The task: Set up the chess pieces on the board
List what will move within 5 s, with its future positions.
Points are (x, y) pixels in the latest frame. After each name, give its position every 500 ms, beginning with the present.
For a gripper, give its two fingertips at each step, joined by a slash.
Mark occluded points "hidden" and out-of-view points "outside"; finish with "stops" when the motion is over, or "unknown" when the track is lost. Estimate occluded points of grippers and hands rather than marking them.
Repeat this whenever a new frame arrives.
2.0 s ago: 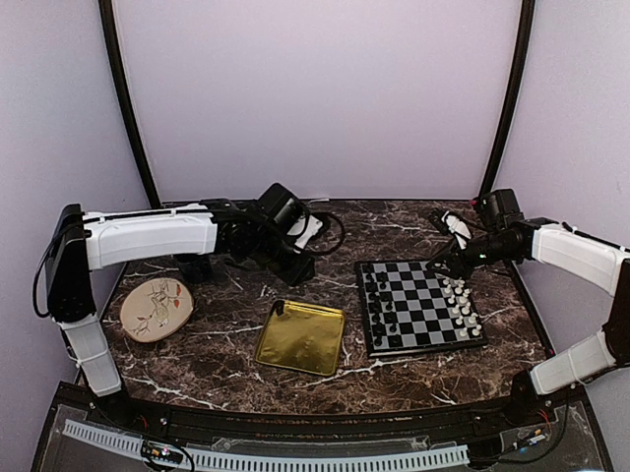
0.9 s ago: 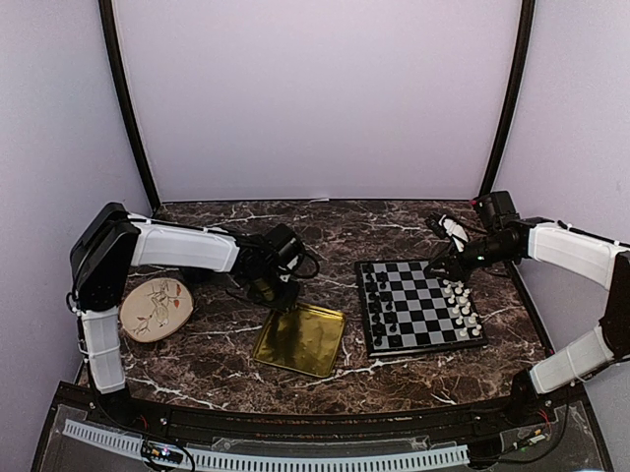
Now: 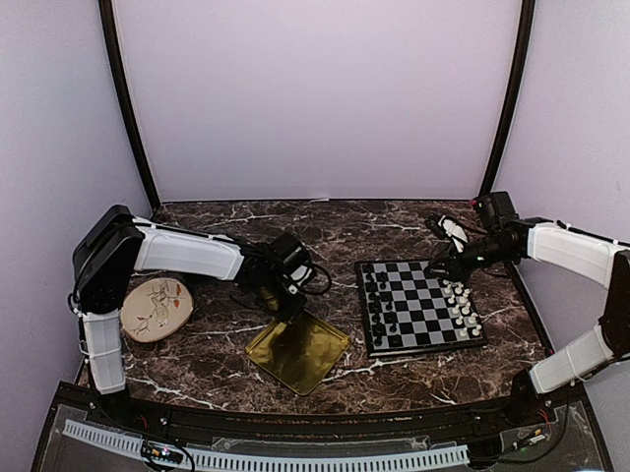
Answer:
black chess piece: hidden hidden (301, 319) (313, 310) hidden hidden hidden (321, 264) (362, 235) (366, 235) (376, 236)
robot's left gripper: (293, 318)/(298, 321) (291, 326)/(295, 329) (298, 324)/(300, 325) (309, 314)/(311, 314) (314, 317)/(315, 316) (313, 317)/(314, 317) (307, 311)/(313, 310) (312, 250)/(319, 253) (354, 234)/(363, 233) (359, 237)/(365, 236) (368, 236)/(370, 236)
robot's right gripper: (426, 271)/(430, 265) (426, 272)/(430, 266) (414, 271)/(416, 263) (349, 300)/(346, 284) (331, 311)/(327, 293) (325, 317)/(321, 306) (329, 314)/(327, 306) (361, 261)/(362, 254) (367, 247)/(369, 241) stops

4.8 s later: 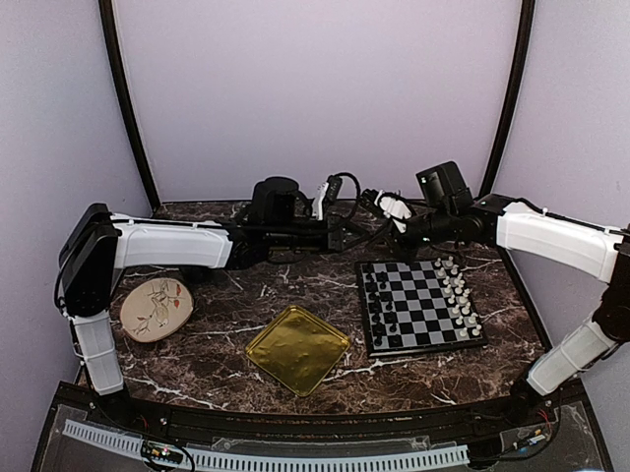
black chess piece: (368, 235) (386, 238) (410, 290) (411, 314) stops
robot's left gripper: (365, 236)/(368, 236) (379, 236)/(381, 236) (409, 285)/(410, 286) (414, 307)/(416, 309) (412, 308)/(418, 318) (396, 258)/(405, 269) (302, 243)/(314, 252) (293, 247)/(309, 255) stops
robot's right gripper: (368, 247)/(370, 241) (398, 259)/(404, 246) (457, 253)/(467, 244) (457, 254)/(467, 247) (452, 254)/(462, 247) (446, 258)/(452, 251) (417, 288)/(421, 277) (410, 304)/(412, 294) (369, 258)/(371, 254) (366, 270)/(370, 266) (368, 274)/(371, 271)

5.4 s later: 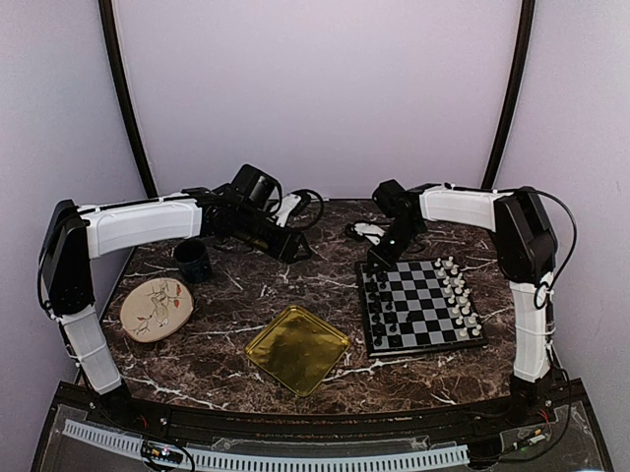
black chess piece: (408, 317) (408, 317) (408, 317) (408, 317) (408, 317) (408, 317) (403, 305) (383, 264) (373, 262) (370, 265) (370, 267)
robot's right gripper: (370, 272)/(371, 271) (375, 269)/(376, 267) (381, 265)/(382, 263) (381, 262)/(387, 256) (408, 285)/(411, 276) (409, 315)/(411, 306) (408, 311)/(409, 309) (383, 264)/(383, 263) (372, 265)/(373, 264) (371, 270)/(372, 268) (370, 271)/(371, 270)

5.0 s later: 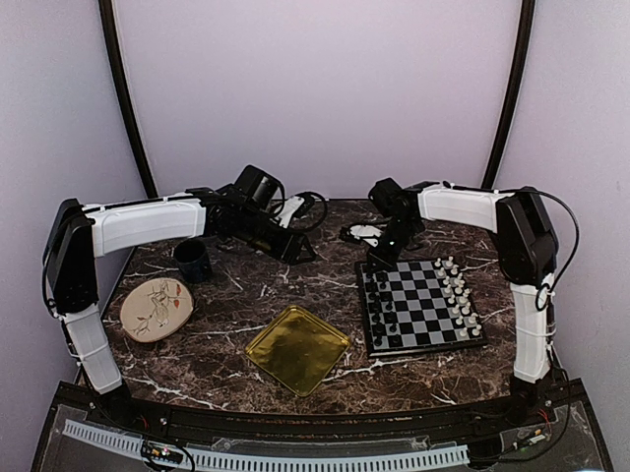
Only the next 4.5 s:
robot's left gripper: (300, 251)/(314, 258) (300, 251)/(314, 258) (297, 250)/(312, 257) (262, 219)/(287, 232) (206, 185)/(246, 194) (195, 190)/(236, 198) (202, 197)/(242, 208) (192, 182)/(234, 189) (182, 177)/(225, 183) (186, 185)/(228, 192)
robot's right gripper: (370, 272)/(371, 270) (369, 274)/(371, 270) (372, 261)/(376, 255) (443, 205)/(461, 192) (465, 193)/(501, 183) (476, 191)/(512, 185) (476, 195)/(509, 195) (482, 173)/(516, 176) (487, 159)/(520, 163) (484, 168)/(518, 172)

